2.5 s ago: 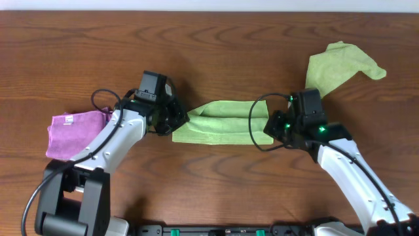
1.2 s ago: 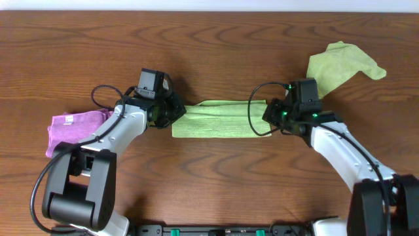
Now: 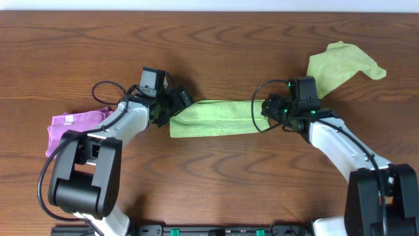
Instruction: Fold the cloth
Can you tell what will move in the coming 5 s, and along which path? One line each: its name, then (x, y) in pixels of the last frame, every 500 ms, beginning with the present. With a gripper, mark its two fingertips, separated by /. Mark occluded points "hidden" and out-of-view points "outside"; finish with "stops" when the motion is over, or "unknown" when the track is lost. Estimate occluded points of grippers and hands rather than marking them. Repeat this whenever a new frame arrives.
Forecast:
robot's left gripper: (172, 114)/(192, 98) (170, 104)/(194, 91) (162, 117)/(188, 107) (158, 116)/(186, 110) (158, 115)/(186, 112) (158, 114)/(186, 114) (161, 112)/(188, 112) (162, 111)/(190, 111) (179, 109)/(179, 109) (184, 113)/(184, 113) (182, 119)/(183, 119)
robot's right gripper: (264, 104)/(282, 113) (263, 109)/(281, 119) (266, 117)/(281, 130) (263, 121)/(276, 134) (257, 123)/(270, 135) (256, 122)/(268, 134) (257, 120)/(267, 130) (262, 126)/(262, 126) stops

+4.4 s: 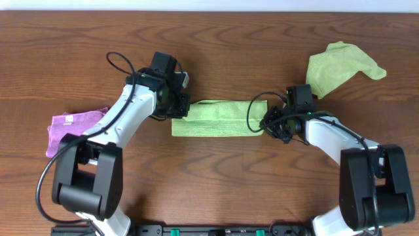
green cloth: (219, 119) (219, 119) (218, 118) (213, 116) (211, 116) (210, 116) (206, 116) (201, 115) (197, 114) (194, 114) (191, 115)
robot's left gripper: (185, 113)/(185, 113) (182, 117)/(183, 117) (182, 120)/(183, 120) (182, 120)/(183, 120) (182, 120)/(183, 120) (180, 111)/(181, 111) (165, 106)/(166, 105) (157, 108)/(157, 108) (153, 108)/(154, 108) (152, 110)/(153, 110) (147, 111)/(148, 111)
robot's right gripper: (261, 126)/(261, 126) (261, 125)/(261, 125) (260, 120)/(260, 120) (240, 109)/(240, 109) (233, 110)/(233, 110) (233, 110)/(233, 110) (220, 111)/(220, 111) (209, 111)/(209, 111) (204, 108)/(204, 108) (191, 107)/(191, 107) (184, 112)/(184, 112)

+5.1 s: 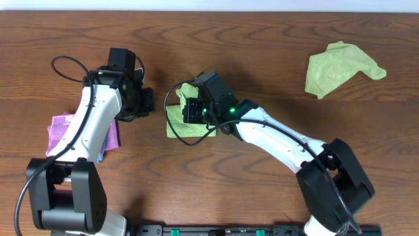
green cloth: (191, 115) (187, 116) (185, 117) stops
robot's left gripper: (147, 111)/(148, 111) (147, 111)/(148, 111) (137, 108)/(138, 108) (130, 110)/(131, 109) (130, 109)/(131, 109) (123, 111)/(133, 108) (122, 112)/(134, 108) (126, 108)/(138, 103) (132, 107)/(143, 101) (136, 107)/(146, 101) (137, 128)/(157, 112)
robot's right gripper: (183, 113)/(183, 113) (176, 114)/(176, 114) (170, 118)/(170, 118) (165, 124)/(165, 124) (155, 123)/(170, 122) (157, 114)/(175, 113) (217, 100)/(217, 100) (274, 115)/(274, 115) (300, 151)/(300, 151) (301, 155)/(314, 160) (295, 145)/(325, 157)

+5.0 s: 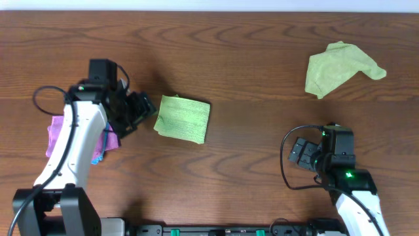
robot's left gripper: (137, 128)/(157, 112) (151, 136)/(166, 118) (156, 143)/(168, 123) (160, 136)/(173, 118) (157, 136)/(170, 118) (158, 136)/(172, 118) (157, 136)/(170, 118) (160, 134)/(173, 116) (167, 130)/(171, 124) (171, 127)/(171, 126) (172, 118)/(173, 117)

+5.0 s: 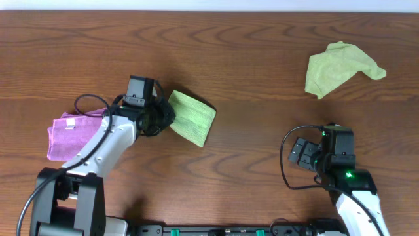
green cloth: (189, 118) (175, 119) (143, 121) (118, 112) (104, 110) (96, 113) (90, 118) (83, 123) (77, 127) (75, 129) (75, 132)
robot's left gripper: (172, 118)/(173, 117) (155, 117)/(155, 117) (130, 115)/(130, 115) (107, 104)/(108, 104) (89, 107)/(90, 106) (85, 109)/(85, 109) (78, 116)/(79, 115) (69, 127)/(70, 126) (56, 135)/(56, 134) (53, 138)/(53, 137) (54, 145)/(54, 144)

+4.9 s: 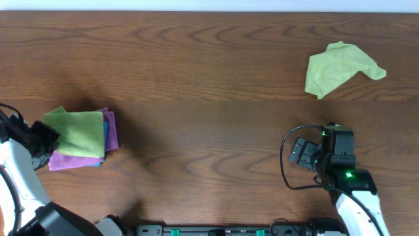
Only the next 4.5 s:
robot's left gripper: (54, 144)/(55, 143) (42, 161)/(60, 132) (45, 155)/(61, 126) (60, 144)/(76, 117) (83, 150)/(95, 123) (81, 137)/(104, 119) (104, 133)/(134, 129) (107, 142)/(139, 141) (106, 144)/(139, 144) (102, 145)/(135, 144)

